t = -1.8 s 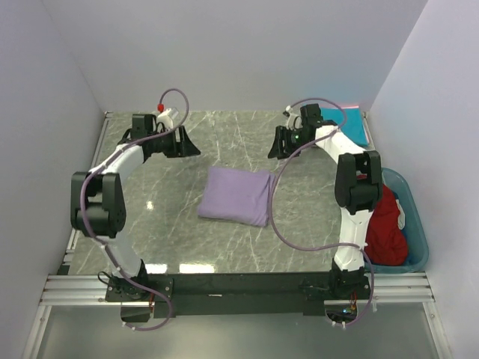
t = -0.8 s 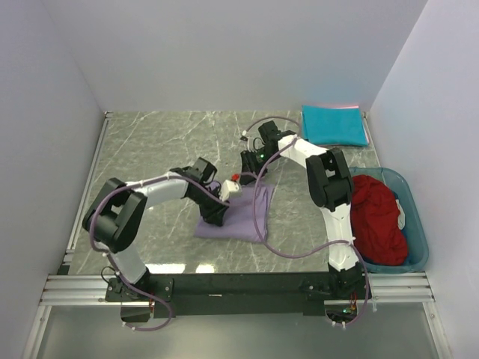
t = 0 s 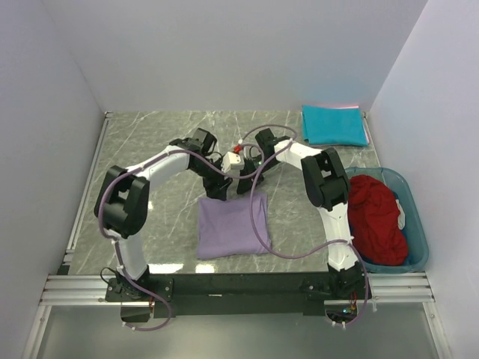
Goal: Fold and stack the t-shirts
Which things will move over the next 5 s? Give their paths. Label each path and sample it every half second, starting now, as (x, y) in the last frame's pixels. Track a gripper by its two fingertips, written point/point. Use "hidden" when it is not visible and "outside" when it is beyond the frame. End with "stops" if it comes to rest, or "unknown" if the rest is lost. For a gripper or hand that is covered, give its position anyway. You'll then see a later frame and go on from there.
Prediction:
folded purple t-shirt: (234, 226) (234, 226) (234, 226) (234, 226) (234, 225) (234, 219) (234, 217) stops
robot's left gripper: (224, 186)/(227, 200) (227, 194)/(227, 205) (230, 200)/(230, 204) (232, 203)/(232, 203) (233, 197)/(233, 197) (234, 189)/(234, 189) (236, 187)/(236, 187) (230, 177)/(232, 187) (198, 174)/(205, 179) (201, 186)/(208, 187) (207, 189)/(208, 189)
robot's right gripper: (238, 193)/(239, 193) (237, 194)/(238, 194) (236, 193)/(237, 193) (230, 192)/(231, 192) (223, 203)/(224, 203) (223, 203)/(224, 203) (224, 203)/(224, 203) (230, 181)/(237, 177) (261, 174)/(270, 172) (254, 187)/(261, 186) (257, 188)/(257, 188)

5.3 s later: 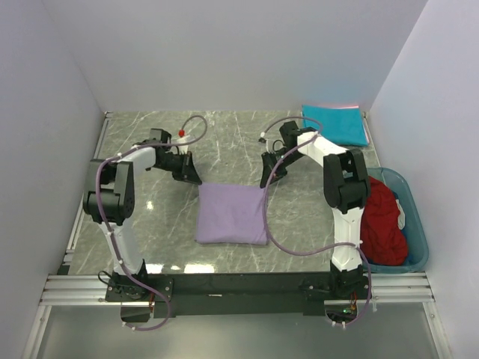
folded purple t-shirt: (232, 213) (233, 200) (233, 198) (233, 198) (234, 191) (234, 185) stops
robot's left gripper: (201, 183)/(201, 183) (199, 174)/(199, 174) (188, 164)/(200, 166) (205, 213)/(209, 212) (206, 213)/(210, 212) (200, 208)/(206, 207) (207, 215)/(214, 213) (208, 211)/(208, 211) (192, 208)/(202, 208) (208, 187)/(215, 188) (217, 206)/(224, 197)
robot's right gripper: (261, 187)/(261, 187) (264, 173)/(264, 173) (257, 162)/(269, 161) (263, 219)/(273, 219) (264, 215)/(264, 215) (265, 200)/(269, 201) (264, 207)/(266, 207) (265, 207)/(265, 207) (265, 209)/(268, 210) (249, 182)/(259, 182) (240, 198)/(249, 205)

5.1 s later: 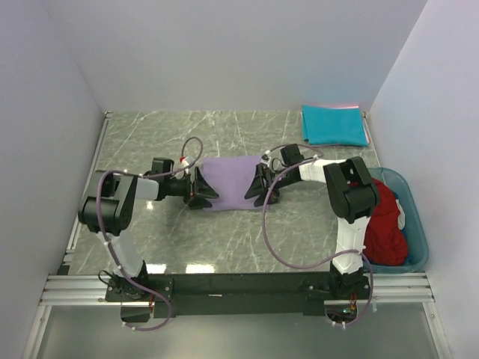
robot's left gripper: (211, 205)/(218, 196) (223, 189)/(231, 183) (208, 185)/(216, 178) (221, 166)/(227, 156) (194, 140)/(209, 140) (198, 131)/(213, 154) (252, 206)/(253, 217) (261, 205)/(260, 214) (260, 202)/(260, 202) (265, 191)/(265, 191) (265, 191)/(265, 191)
robot's right gripper: (245, 197)/(254, 204) (234, 179)/(243, 185) (243, 178)/(252, 183) (239, 158)/(244, 166) (255, 139)/(265, 146) (275, 130)/(294, 124) (280, 183)/(297, 187) (288, 173)/(301, 182) (286, 174)/(296, 186) (278, 173)/(285, 187) (265, 173)/(270, 187)

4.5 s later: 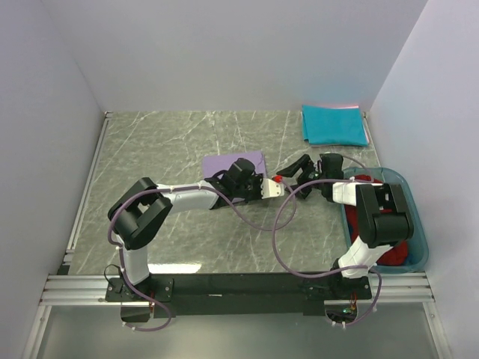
folded purple t-shirt: (235, 178) (235, 178) (236, 176) (246, 166) (256, 155) (275, 137) (291, 124) (301, 115) (311, 111) (320, 114) (328, 121)
robot's left gripper: (265, 191)/(265, 191) (266, 191)/(266, 191) (266, 185)/(266, 185) (263, 180)/(264, 186) (225, 165)/(237, 186) (200, 182)/(217, 201) (196, 185)/(213, 203) (195, 186)/(213, 203) (195, 186)/(212, 203) (194, 189)/(211, 206) (195, 192)/(212, 209)
robot's right gripper: (277, 173)/(285, 187) (265, 173)/(270, 187) (255, 169)/(258, 177) (255, 169)/(255, 169) (261, 134)/(261, 134) (285, 116)/(285, 116) (293, 102)/(293, 102) (301, 93)/(301, 93) (313, 91)/(313, 91) (329, 94)/(329, 94) (340, 102)/(345, 101)

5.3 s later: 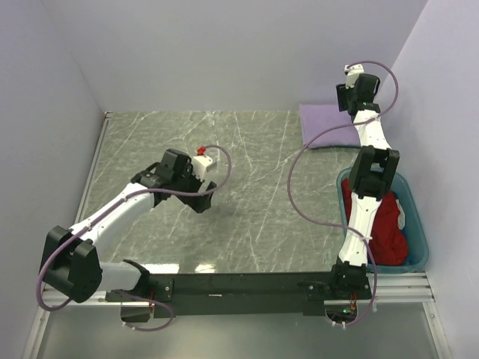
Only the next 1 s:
robot's left gripper: (192, 191)/(209, 205) (171, 162)/(191, 166) (162, 185)/(184, 188)
robot's right gripper: (342, 102)/(357, 99) (319, 93)/(341, 87) (290, 185)/(310, 180)

